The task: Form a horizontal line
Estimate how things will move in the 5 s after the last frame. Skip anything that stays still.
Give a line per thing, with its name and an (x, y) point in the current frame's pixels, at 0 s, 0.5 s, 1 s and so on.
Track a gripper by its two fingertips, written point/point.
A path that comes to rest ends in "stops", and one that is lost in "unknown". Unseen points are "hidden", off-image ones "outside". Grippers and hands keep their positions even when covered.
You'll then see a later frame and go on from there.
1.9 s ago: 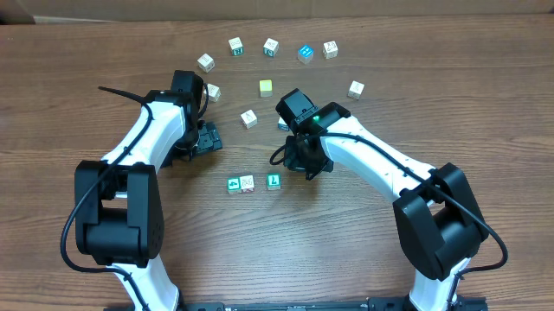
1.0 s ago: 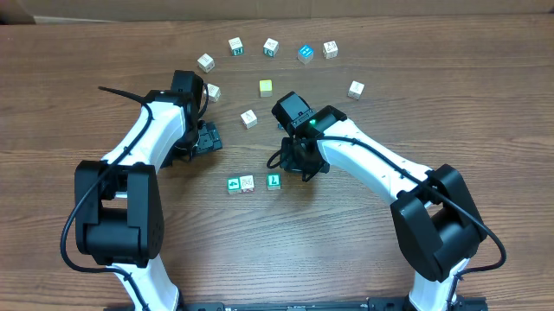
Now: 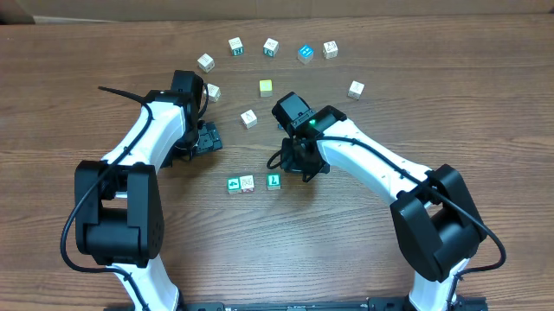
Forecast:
robot's right gripper: (295, 167)/(300, 168) (292, 171)/(292, 171) (295, 177)/(295, 177) (288, 179)/(288, 179) (286, 183)/(286, 183) stops

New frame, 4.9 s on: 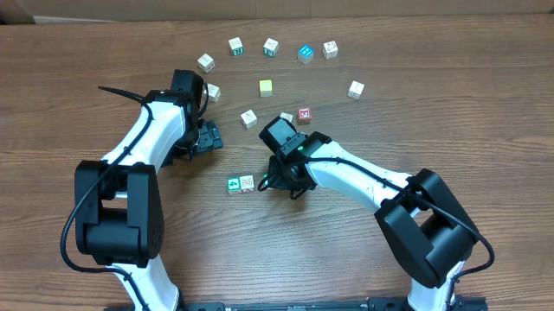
robot's right gripper: (284, 181)/(284, 181) (285, 180)/(285, 180) (286, 181)/(287, 181) (280, 180)/(281, 180) (278, 180)/(278, 180) (278, 182)/(279, 182) (274, 180)/(274, 180) (273, 179)/(273, 179) (272, 179)/(273, 179) (274, 177)/(275, 177) (282, 172)/(284, 173)

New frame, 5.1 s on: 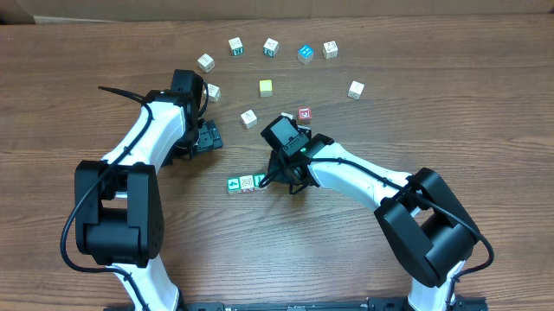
robot's right gripper: (284, 173)/(286, 173) (270, 109)/(295, 112) (292, 79)/(321, 83) (298, 104)/(322, 106) (300, 111)/(320, 113) (305, 114)/(316, 115) (304, 114)/(318, 114) (304, 112)/(317, 113) (305, 112)/(316, 113) (307, 112)/(314, 113) (313, 106)/(320, 107)

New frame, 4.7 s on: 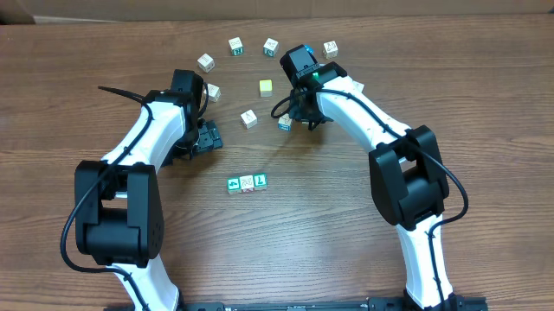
red-topped letter block: (305, 116) (300, 128) (295, 141) (292, 152) (290, 161) (292, 168) (292, 169) (294, 173) (293, 171) (291, 174) (287, 176)
robot's right gripper: (308, 113)/(315, 113) (317, 104)/(325, 105) (308, 129)/(316, 130) (285, 148)/(293, 148) (289, 158)/(297, 158) (290, 163)/(297, 162) (290, 163)/(297, 163) (294, 170)/(301, 169) (291, 166)/(298, 166) (287, 173)/(294, 172) (284, 174)/(294, 173)

